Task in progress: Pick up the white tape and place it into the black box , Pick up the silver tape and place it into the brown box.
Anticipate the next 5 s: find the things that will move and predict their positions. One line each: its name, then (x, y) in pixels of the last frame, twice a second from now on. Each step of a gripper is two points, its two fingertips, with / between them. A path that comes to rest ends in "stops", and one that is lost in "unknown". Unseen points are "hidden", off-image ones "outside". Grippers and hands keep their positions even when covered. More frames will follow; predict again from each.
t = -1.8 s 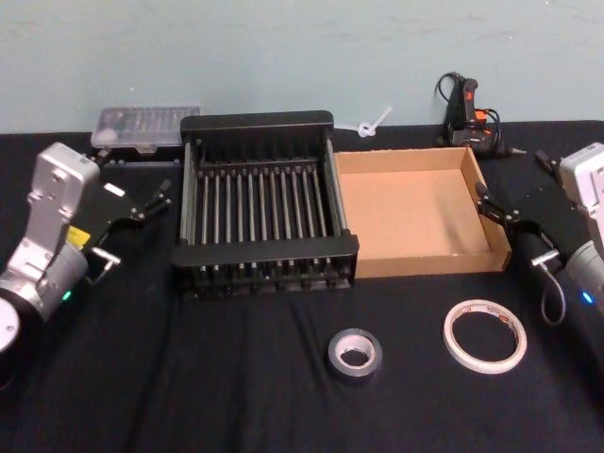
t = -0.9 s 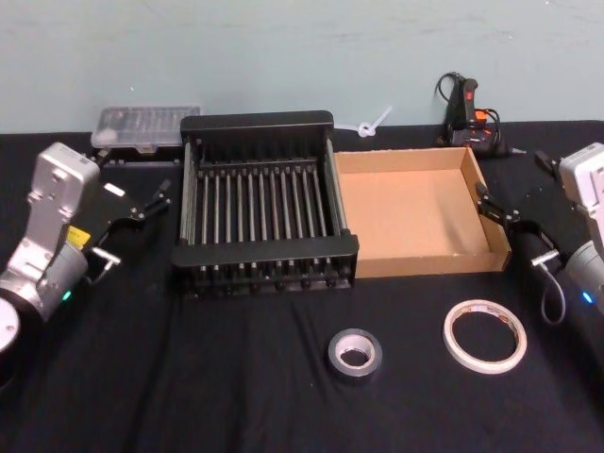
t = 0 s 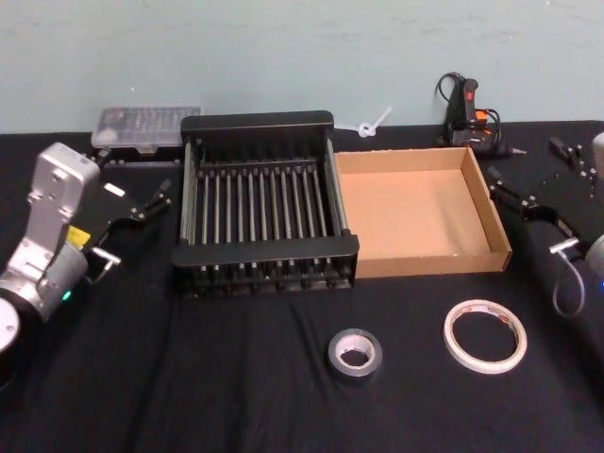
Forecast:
robot's right gripper: (492, 167)/(550, 142) (502, 189)/(558, 164) (497, 250)/(549, 221) (493, 299)/(541, 270) (483, 322)/(529, 294) (477, 330)/(523, 304) (474, 332)/(520, 308) (475, 332)/(520, 308) (476, 331)/(518, 308) (485, 326)/(509, 312) (497, 322)/(503, 319)

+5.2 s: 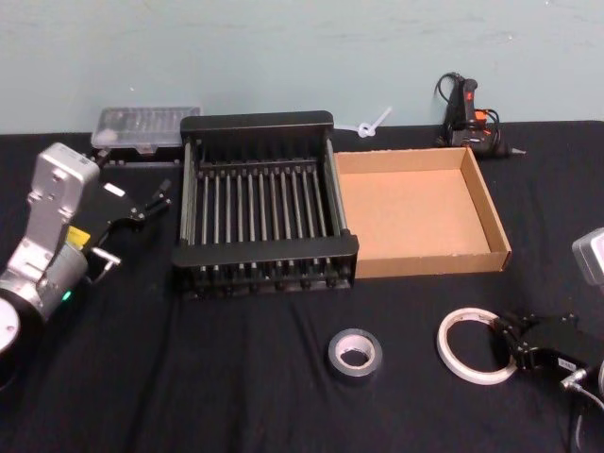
white tape roll: (478, 346) (476, 340) (459, 278) (429, 228) (383, 205) (340, 193) (323, 203) (306, 213) (293, 221) stops
robot's right gripper: (497, 322)/(502, 319) (495, 315)/(500, 313) (485, 256)/(490, 253) (450, 203)/(455, 200) (403, 179)/(408, 176) (357, 166)/(362, 162) (322, 159)/(327, 155) (316, 152)/(321, 148) (311, 156)/(324, 144) (301, 164)/(333, 137) (300, 165)/(341, 130)

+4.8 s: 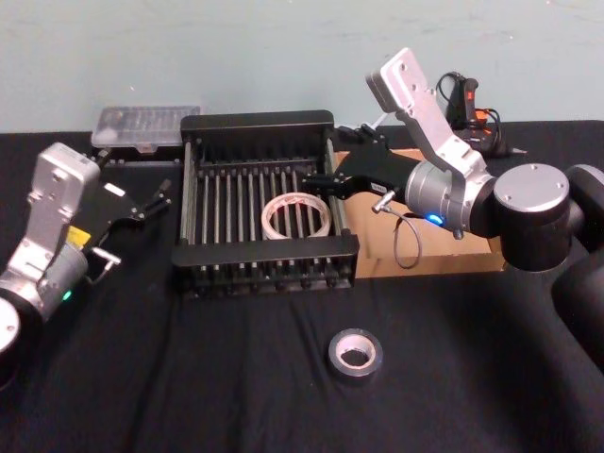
robot's right gripper: (297, 168)/(338, 134) (313, 167)/(355, 132) (363, 206)/(404, 168) (365, 289)/(401, 248) (354, 329)/(386, 285) (354, 354)/(383, 307) (351, 355)/(380, 309) (347, 348)/(377, 304) (345, 349)/(376, 305) (346, 349)/(376, 305) (350, 341)/(370, 311)

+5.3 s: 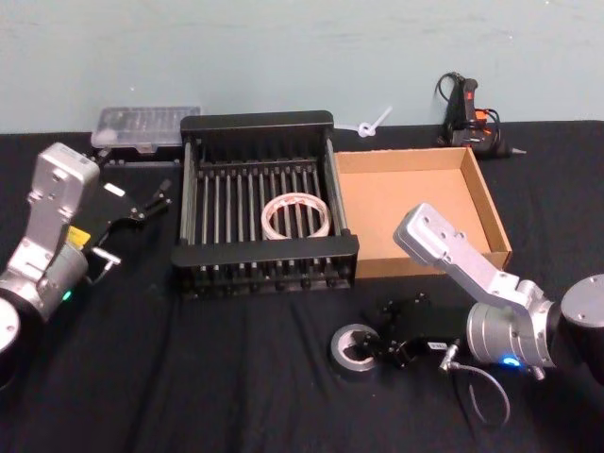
silver tape roll: (357, 352) (359, 350) (380, 300) (406, 243) (424, 208) (429, 205) (427, 214) (425, 223) stops
robot's right gripper: (355, 335)/(367, 317) (360, 330)/(365, 322) (372, 304)/(378, 297) (415, 217)/(422, 212) (433, 189)/(441, 185) (437, 187)/(444, 182) (430, 189)/(447, 180) (419, 194)/(456, 175) (416, 197)/(461, 173) (431, 164)/(482, 138) (444, 172)/(497, 143)

